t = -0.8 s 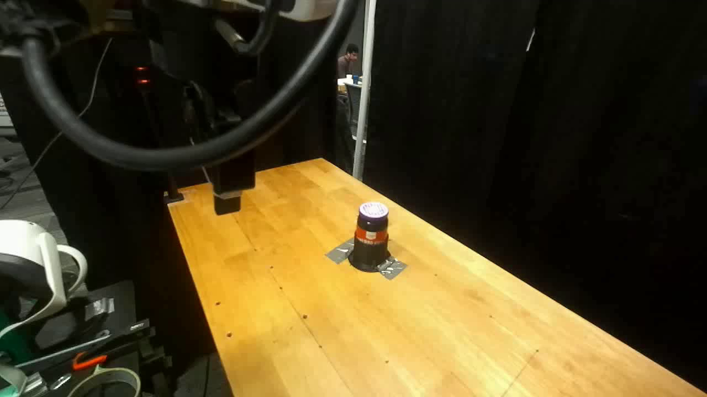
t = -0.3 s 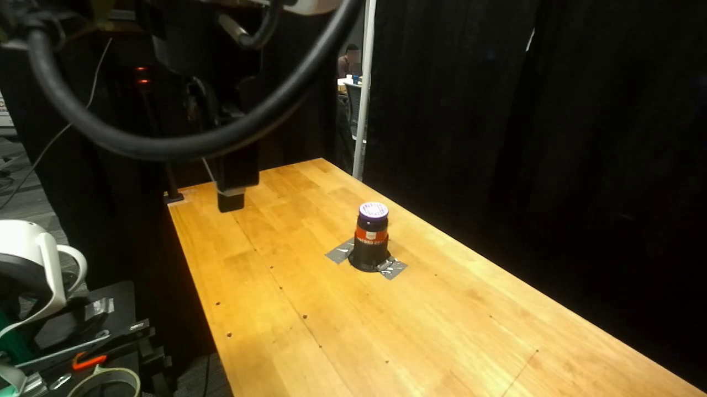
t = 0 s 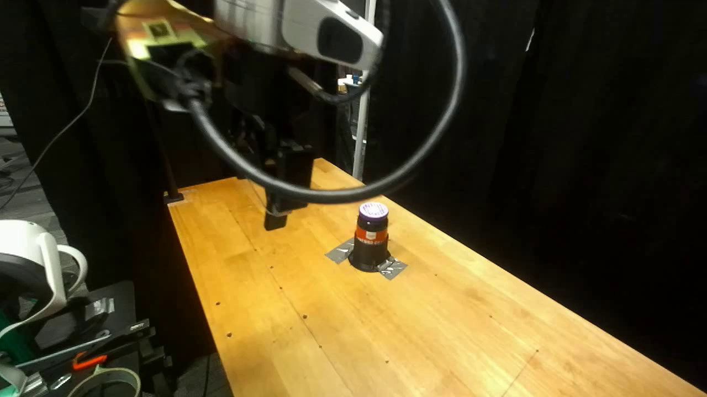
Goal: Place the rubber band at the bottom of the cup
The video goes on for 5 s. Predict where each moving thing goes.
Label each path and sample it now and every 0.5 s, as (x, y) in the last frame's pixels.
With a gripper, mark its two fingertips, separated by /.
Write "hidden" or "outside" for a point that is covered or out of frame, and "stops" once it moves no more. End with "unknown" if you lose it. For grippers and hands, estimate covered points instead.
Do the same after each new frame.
thin rubber band: (262, 193) (353, 197) (381, 198) (388, 201) (382, 212) (375, 219) (363, 228) (368, 237) (367, 235) stops
gripper: (274, 228)/(246, 181) (366, 227)/(334, 194) (400, 218)/(369, 194) (401, 221)/(373, 199) (394, 231)/(366, 210) (388, 237)/(358, 218) (376, 251)/(344, 231) (382, 253)/(356, 239) (371, 246)/(364, 243) (370, 248)/(364, 246) (354, 241)/(348, 240)

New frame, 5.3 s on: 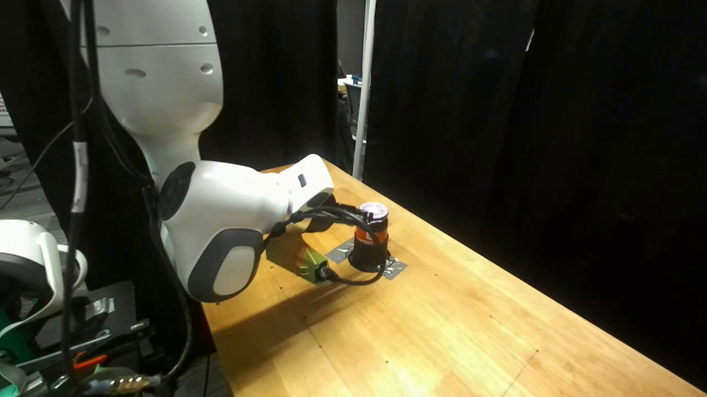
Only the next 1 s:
gripper: (367, 217)/(362, 216) (387, 196)/(381, 195) (391, 236)/(365, 227)

